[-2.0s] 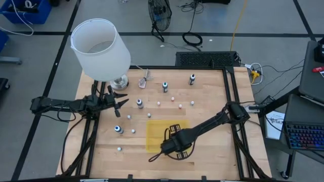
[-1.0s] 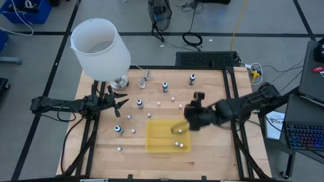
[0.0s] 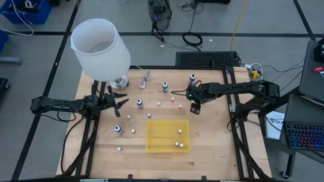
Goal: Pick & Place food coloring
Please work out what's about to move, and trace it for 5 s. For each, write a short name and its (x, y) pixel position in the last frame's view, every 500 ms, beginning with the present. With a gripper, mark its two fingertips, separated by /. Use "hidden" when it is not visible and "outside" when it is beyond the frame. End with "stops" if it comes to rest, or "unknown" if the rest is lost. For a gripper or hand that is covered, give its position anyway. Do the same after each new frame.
small purple food coloring bottle: hidden hidden hidden hidden hidden hidden hidden hidden hidden (189, 106) (180, 130)
robot's right gripper: (192, 104)/(195, 98) (191, 105)/(193, 98) (190, 104)/(192, 98) (190, 105)/(192, 98) (190, 104)/(192, 98) (191, 104)/(193, 98) (191, 104)/(192, 99) (191, 102)/(192, 101) (191, 102)/(191, 100) (188, 106)/(188, 104) (180, 131)/(180, 129)

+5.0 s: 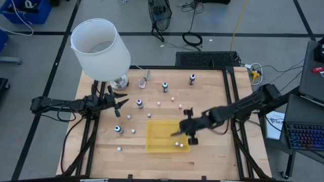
small purple food coloring bottle: (180, 130) (180, 133) hidden hidden hidden (182, 138) stops
robot's right gripper: (180, 131)/(180, 129) (182, 140)/(182, 138) (182, 138)/(182, 136) (182, 139)/(181, 135) (182, 139)/(182, 136) (182, 114)/(183, 110) (191, 77)/(196, 73) (188, 79)/(193, 74) stops

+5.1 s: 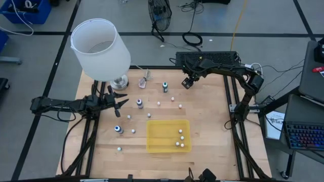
large dark food coloring bottle: hidden hidden hidden hidden (185, 87) (184, 116) hidden hidden hidden (186, 129) (186, 129)
robot's right gripper: (188, 81)/(193, 76) (189, 81)/(193, 77) (189, 81)/(193, 77) (190, 81)/(192, 78) (184, 85)/(186, 81) (186, 118)/(186, 113) (187, 129)/(187, 124) (186, 130)/(186, 124) (187, 130)/(188, 122) (178, 103)/(180, 95) (181, 99)/(182, 93)

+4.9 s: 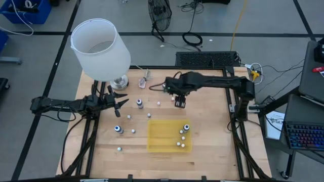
small orange food coloring bottle: hidden (180, 107) hidden (173, 109) (173, 109) (173, 109) (173, 109) (173, 109) (173, 109) (173, 109) hidden
robot's right gripper: (179, 97)/(180, 90) (183, 104)/(184, 97) (180, 105)/(180, 98) (179, 105)/(180, 98) (174, 98)/(176, 92) (174, 102)/(175, 96) (172, 101)/(174, 95) (171, 100)/(172, 94) (171, 99)/(172, 95) (170, 99)/(170, 98) (169, 116)/(169, 114)

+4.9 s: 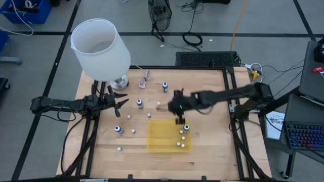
robot's right gripper: (169, 109)/(169, 107) (171, 136)/(171, 134) (173, 139)/(172, 137) (172, 141)/(171, 134) (170, 104)/(171, 97) (173, 102)/(175, 97) (173, 110)/(174, 105) (175, 113)/(176, 108) (174, 112)/(175, 108) (176, 109)/(176, 109) (175, 114)/(175, 113)

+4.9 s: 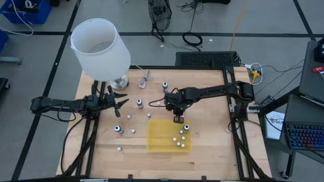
small orange food coloring bottle: hidden (179, 112) hidden hidden hidden hidden (178, 118) (178, 118) (177, 116) (176, 116) (174, 122)
robot's right gripper: (175, 113)/(175, 112) (185, 117)/(185, 111) (190, 123)/(191, 117) (184, 124)/(184, 118) (179, 121)/(179, 116) (181, 122)/(181, 116) (181, 122)/(181, 117) (180, 121)/(180, 118) (180, 119)/(180, 118) (178, 112)/(178, 111) (178, 118)/(178, 117)

